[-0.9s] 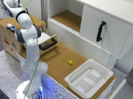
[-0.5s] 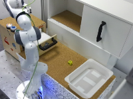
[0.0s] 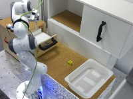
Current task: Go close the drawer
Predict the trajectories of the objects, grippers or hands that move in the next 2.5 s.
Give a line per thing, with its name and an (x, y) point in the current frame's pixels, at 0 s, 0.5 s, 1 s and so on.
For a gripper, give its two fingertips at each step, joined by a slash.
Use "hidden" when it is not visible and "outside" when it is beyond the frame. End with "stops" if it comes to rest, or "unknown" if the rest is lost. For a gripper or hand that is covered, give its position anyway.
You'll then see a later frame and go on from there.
gripper: (36, 25)/(28, 25) (48, 35)/(40, 34) (54, 42)/(47, 40) (58, 45)/(51, 42) (57, 48)/(52, 45) (55, 46)/(54, 46)

